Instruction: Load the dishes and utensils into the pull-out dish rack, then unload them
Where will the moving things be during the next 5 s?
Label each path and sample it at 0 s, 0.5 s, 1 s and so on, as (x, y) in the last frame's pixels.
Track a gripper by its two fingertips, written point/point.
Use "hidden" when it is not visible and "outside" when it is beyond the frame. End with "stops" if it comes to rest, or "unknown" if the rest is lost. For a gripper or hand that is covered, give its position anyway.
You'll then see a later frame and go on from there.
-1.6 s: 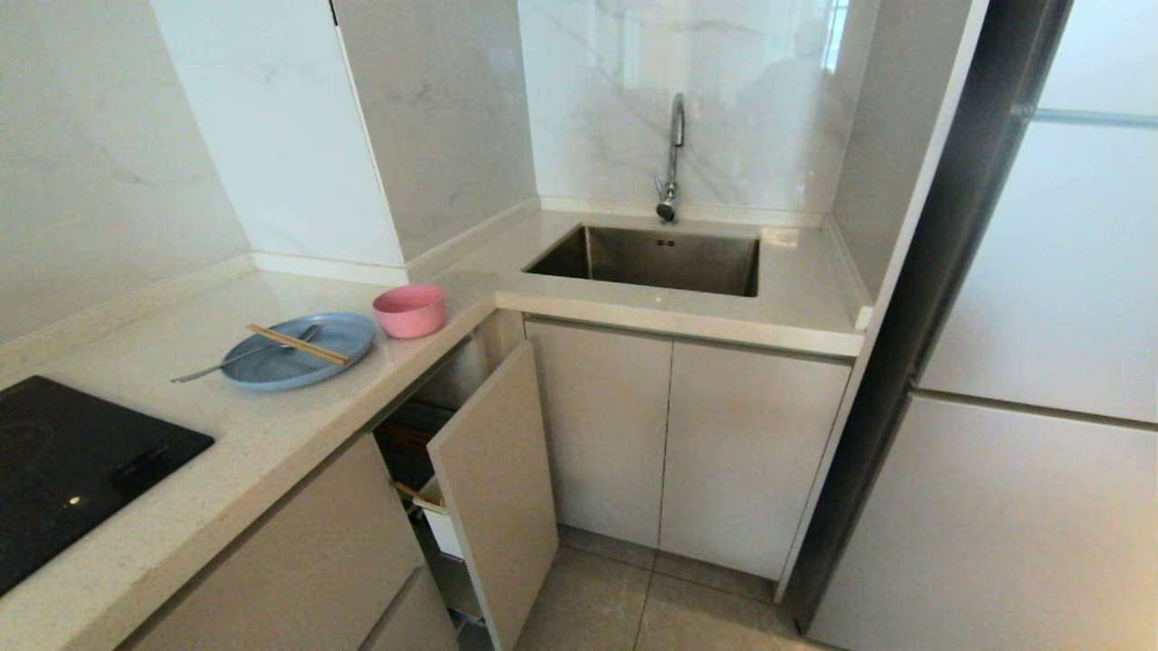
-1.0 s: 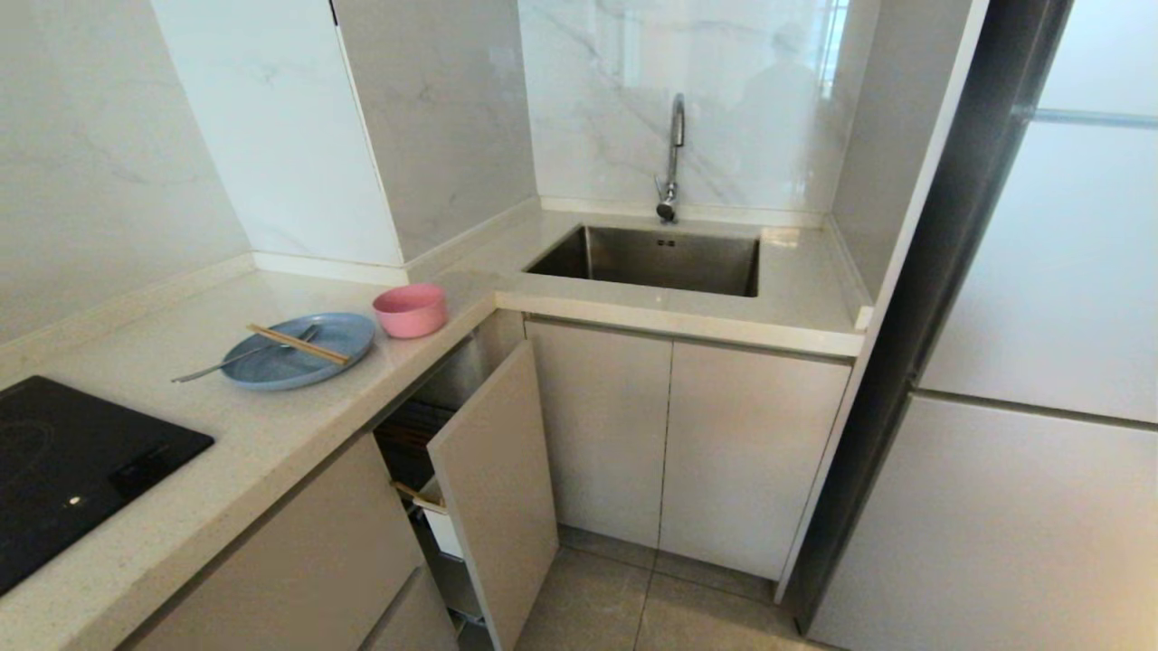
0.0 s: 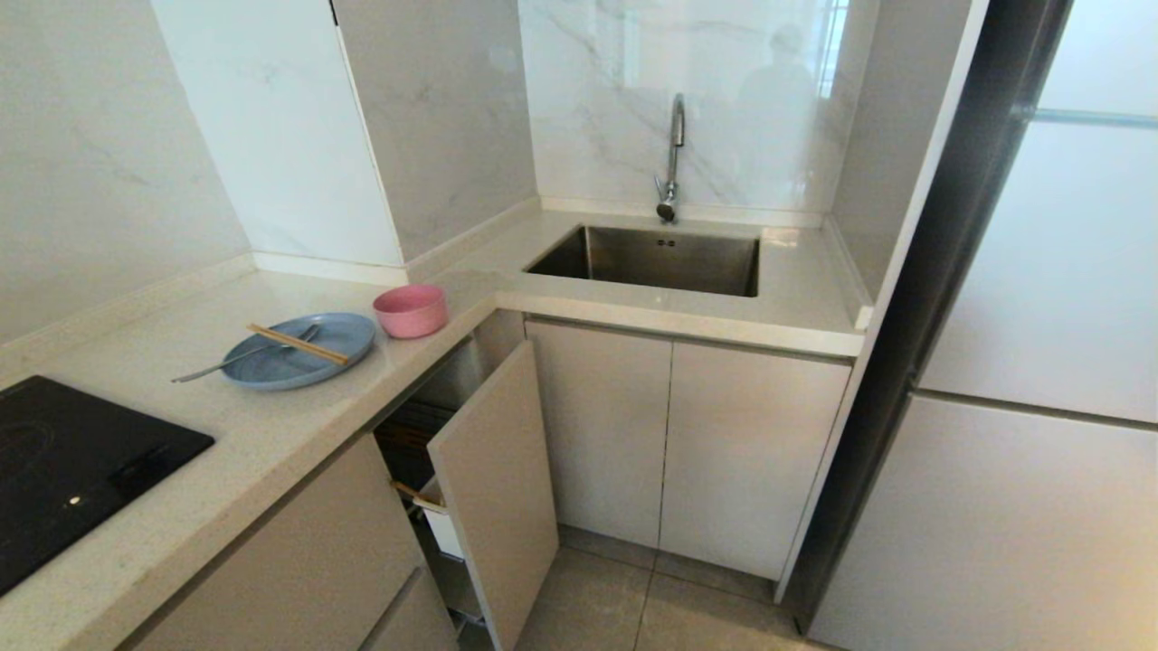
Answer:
robot's left gripper: outside outside (285, 269)/(287, 269) (332, 290)/(334, 291) (119, 202)/(123, 202) outside (228, 292)/(230, 292) (388, 317)/(390, 317) (429, 349)/(430, 350) (436, 374)/(464, 380) (440, 384)/(488, 395)

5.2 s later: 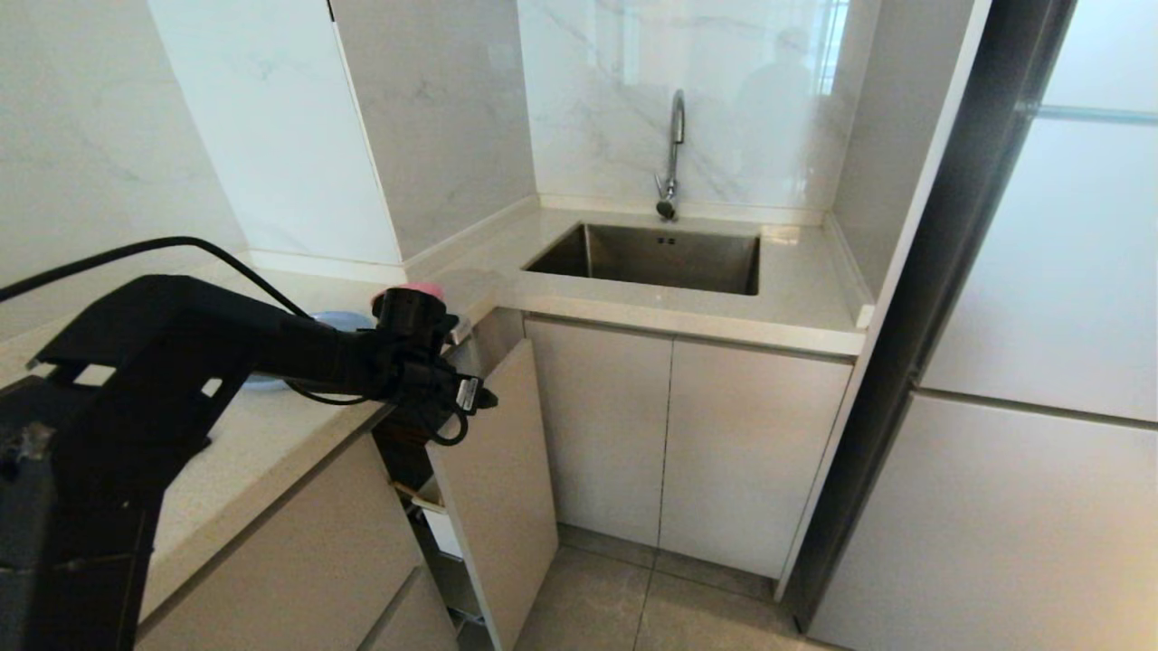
pull-out dish rack drawer: (460, 492) (468, 495) (476, 497) (484, 500) (492, 502) (496, 503) (507, 507) (524, 512) (533, 514) (541, 517) (550, 520)
robot's left gripper: (443, 388)/(494, 399) (451, 405)/(506, 417) (471, 415)/(528, 424) (488, 417)/(548, 422) (503, 421)/(565, 423) (507, 424)/(570, 426) (531, 436)/(596, 439) (556, 445)/(622, 452) (575, 452)/(643, 462) (594, 460)/(663, 473) (609, 466)/(680, 481)

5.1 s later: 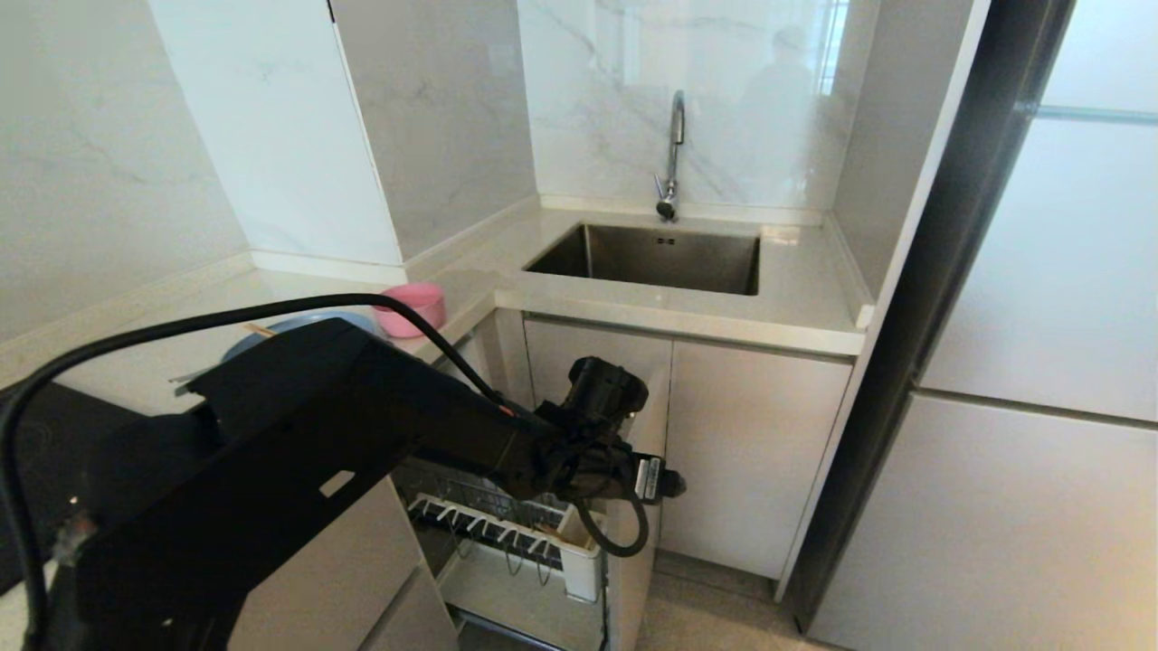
robot's left gripper: (611, 466)/(682, 481) (621, 473)/(693, 489) (630, 474)/(703, 492) (622, 471)/(696, 488) (605, 463)/(680, 480) (597, 447)/(675, 463) (578, 410)/(659, 425) (563, 374)/(568, 374) (354, 305)/(357, 305) outside outside

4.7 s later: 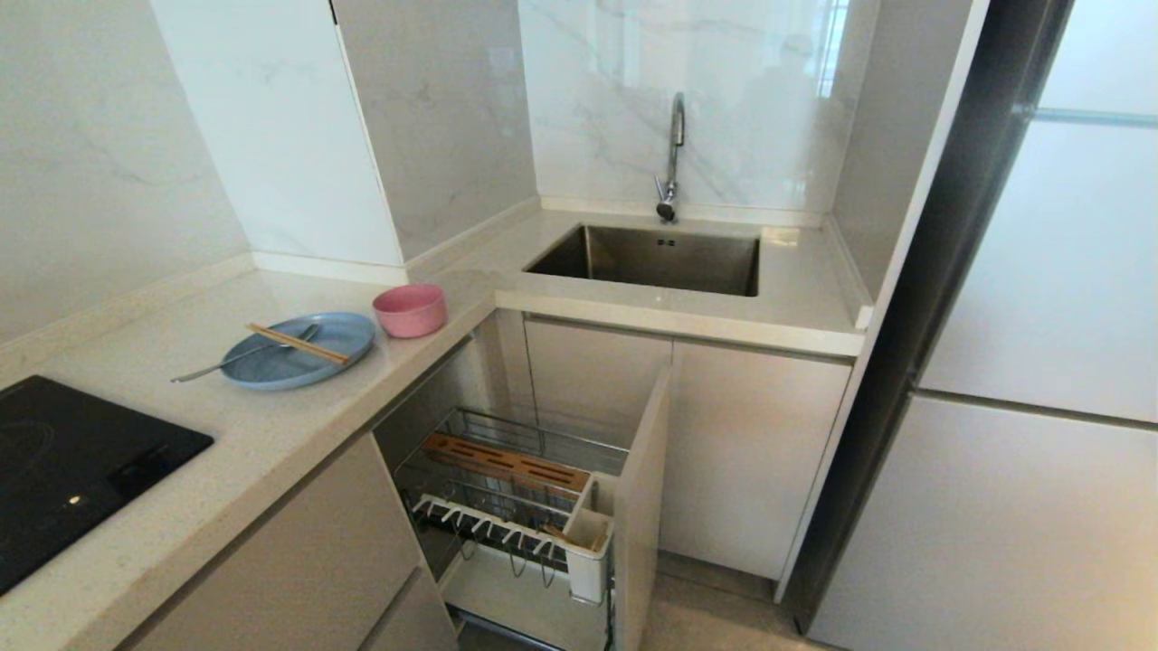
pull-out dish rack drawer: (555, 523) (555, 523) (555, 523) (555, 523) (555, 523) (555, 523) (555, 523) (555, 518) (553, 509) (551, 499) (543, 472)
pink bowl: (409, 311) (409, 311) (409, 311) (409, 311) (409, 311) (409, 311) (409, 311) (405, 305) (398, 293) (389, 280) (361, 249)

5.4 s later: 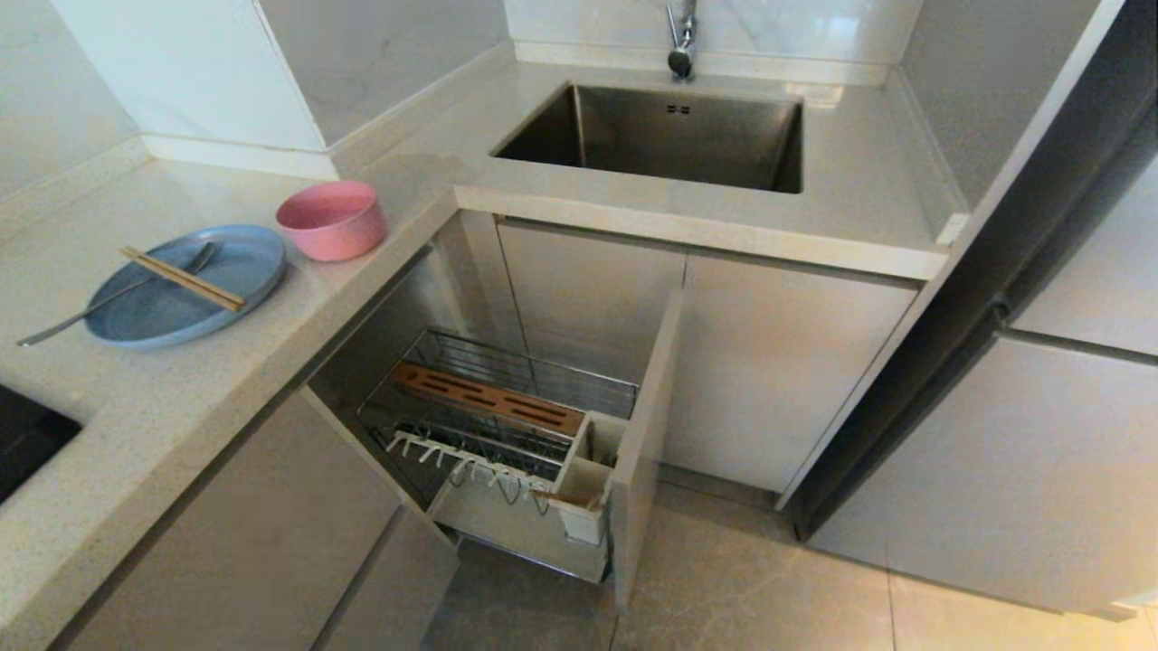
pull-out dish rack drawer: (536, 450) (527, 423) stops
pink bowl: (333, 221) (290, 185) (284, 179) stops
robot's left gripper: outside outside outside outside outside outside outside outside (218, 53)/(220, 52) (251, 103)/(269, 98) (237, 126)/(311, 105)

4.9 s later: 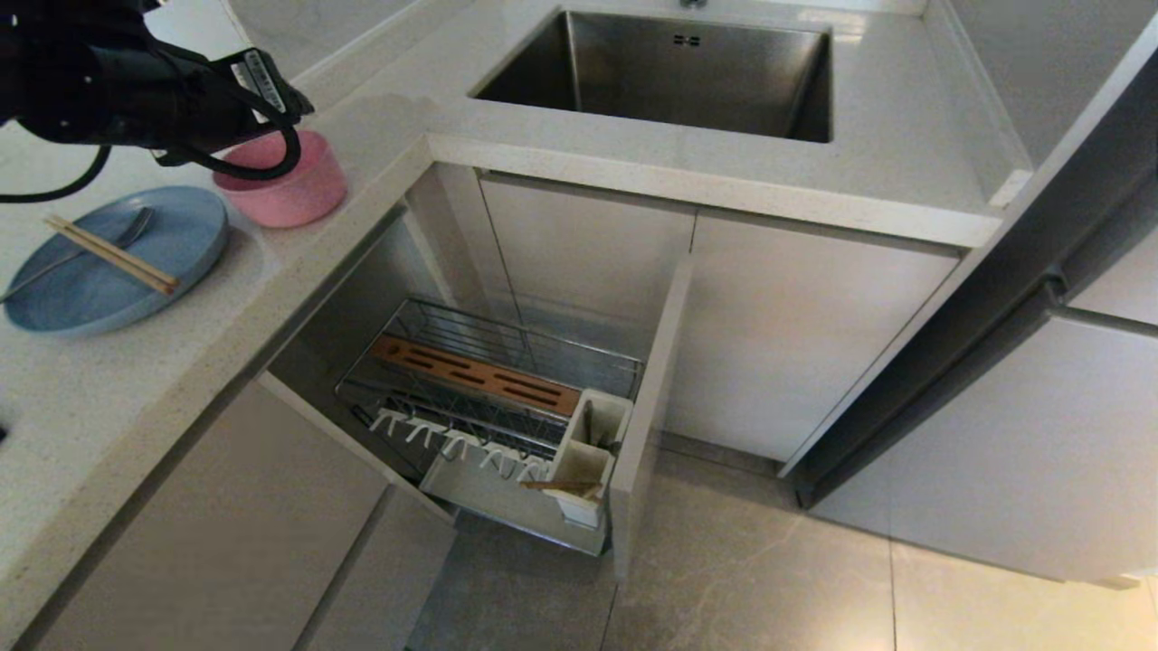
pink bowl: (280, 177) (280, 177) (280, 177) (276, 179) (271, 180) (271, 177) (271, 137) (298, 130) (377, 162) (450, 193) (472, 204)
robot's left gripper: (235, 122)/(305, 103) (270, 147)/(354, 123) (285, 159)/(374, 135) (284, 158)/(371, 137) (319, 147)/(325, 145) (310, 133)/(312, 132) (285, 67)/(287, 66) outside (363, 69)/(364, 66) (435, 112)/(436, 109) (449, 142)/(449, 139)

